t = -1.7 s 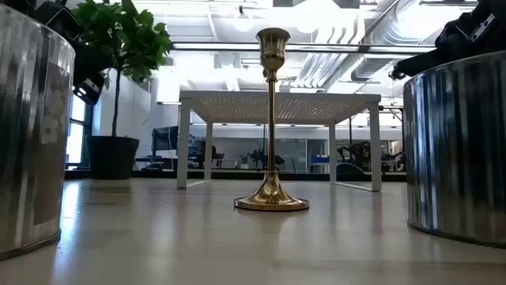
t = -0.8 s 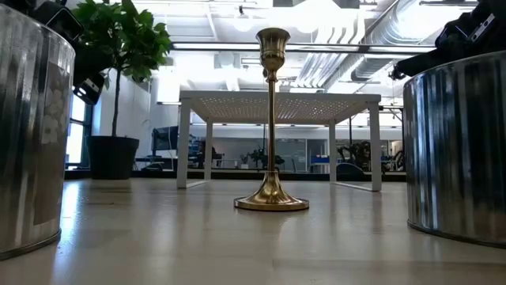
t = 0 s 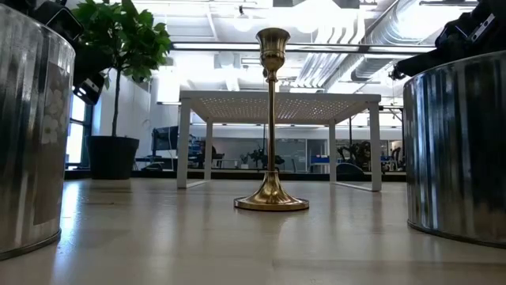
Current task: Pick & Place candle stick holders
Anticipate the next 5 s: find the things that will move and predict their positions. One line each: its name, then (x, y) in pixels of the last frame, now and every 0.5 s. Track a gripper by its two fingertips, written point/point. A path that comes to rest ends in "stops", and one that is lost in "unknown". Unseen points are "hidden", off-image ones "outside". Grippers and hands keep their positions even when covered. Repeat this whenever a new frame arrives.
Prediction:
robot's left gripper: (115, 48)/(115, 48) (115, 48)/(115, 48) (118, 50)/(118, 50) (123, 53)/(122, 53) (136, 67)/(131, 49) (136, 69)/(132, 48) (136, 71)/(134, 51) (135, 81)/(135, 49) (135, 82)/(134, 48) (135, 83)/(131, 46) (135, 82)/(129, 45)
robot's right gripper: (397, 67)/(397, 67) (397, 67)/(397, 67) (397, 66)/(396, 67) (400, 59)/(398, 63) (406, 36)/(392, 58) (397, 37)/(388, 59) (391, 56)/(388, 77) (388, 71)/(387, 92) (383, 55)/(380, 76) (403, 38)/(403, 54) (397, 24)/(389, 50)

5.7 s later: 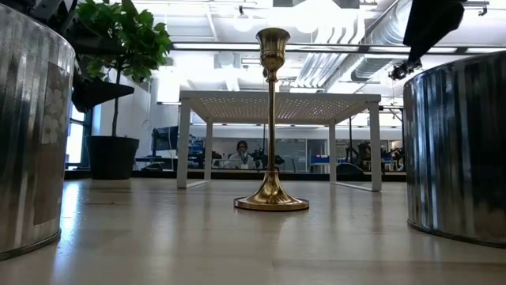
robot's right gripper: (405, 47)/(411, 62) (395, 46)/(409, 62) (390, 38)/(404, 60) (403, 49)/(419, 72) (462, 90)/(478, 107) (474, 90)/(488, 106) (478, 102)/(490, 113) (477, 103)/(488, 114) (481, 114)/(491, 121) (480, 113)/(488, 121) (465, 103)/(479, 115)

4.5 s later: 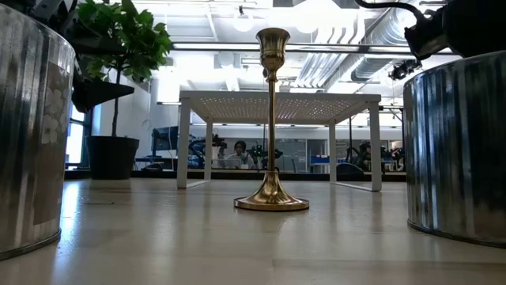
robot's right gripper: (480, 113)/(488, 121) (465, 103)/(479, 115) (450, 98)/(464, 115) (463, 108)/(478, 119) (474, 118)/(488, 123) (479, 127)/(489, 127) (475, 126)/(486, 128) (483, 147)/(492, 146) (470, 153)/(486, 151) (466, 152)/(484, 150) (492, 154)/outside

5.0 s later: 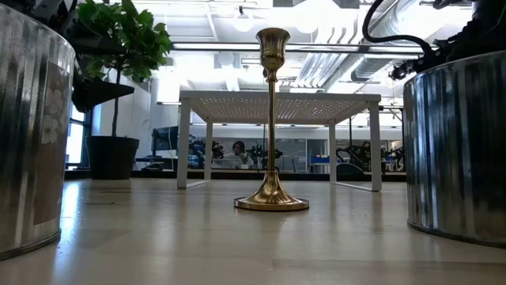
orange labeled can: hidden hidden hidden hidden hidden hidden hidden hidden hidden (410, 36) (389, 39)
robot's left gripper: (135, 81)/(129, 43) (135, 81)/(129, 43) (135, 81)/(129, 43) (135, 81)/(129, 43) (135, 81)/(129, 43) (136, 81)/(129, 43) (136, 81)/(129, 43) (136, 79)/(135, 45) (138, 66)/(128, 27) (138, 36)/outside outside
robot's right gripper: (492, 154)/outside (503, 160)/outside outside (487, 159)/(498, 159) outside outside (492, 131)/(494, 142) (492, 130)/(494, 142) (496, 126)/(495, 140) (435, 38)/(437, 63) (391, 33)/(396, 52)

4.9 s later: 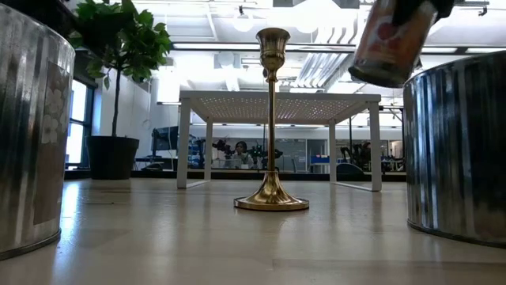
orange labeled can: (393, 40) (361, 35) (334, 27) (308, 6) (298, 5) (288, 3) (278, 2) (277, 2) (277, 2) (275, 5) (264, 10)
robot's left gripper: (137, 1)/outside outside (221, 6)/outside outside outside outside (271, 14)/outside (278, 16)/outside (278, 17)/outside (277, 21)/outside (263, 21)/outside
robot's right gripper: (394, 30)/(399, 50) (356, 31)/(359, 51) (342, 11)/(338, 35) outside/(318, 11) outside/(307, 21) outside/(290, 14) outside/(283, 13) outside/(283, 13) outside/(283, 13) outside/(290, 18) outside

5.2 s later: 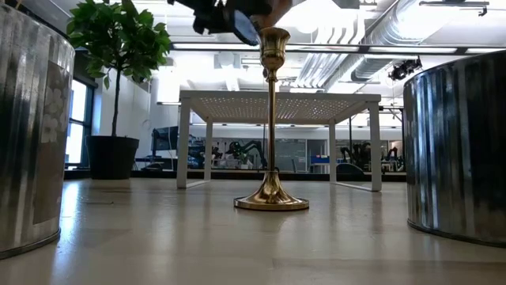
orange labeled can: (258, 12) (239, 55) (239, 81) (240, 84) (241, 83) (242, 83) (251, 80) (262, 77) (271, 73) (275, 71) (278, 67)
robot's left gripper: (254, 19)/(271, 2) (230, 58)/(251, 47) (231, 85)/(255, 80) (227, 95)/(251, 91) (231, 95)/(255, 91) (229, 93)/(254, 91) (230, 93)/(254, 91) (253, 87)/(274, 78) (266, 81)/(284, 68) (271, 78)/(287, 62) (277, 81)/(293, 65)
robot's right gripper: outside outside outside outside outside outside outside/(313, 16) (305, 51)/(310, 62) (303, 63)/(310, 72) (291, 62)/(297, 72) (290, 62)/(296, 73)

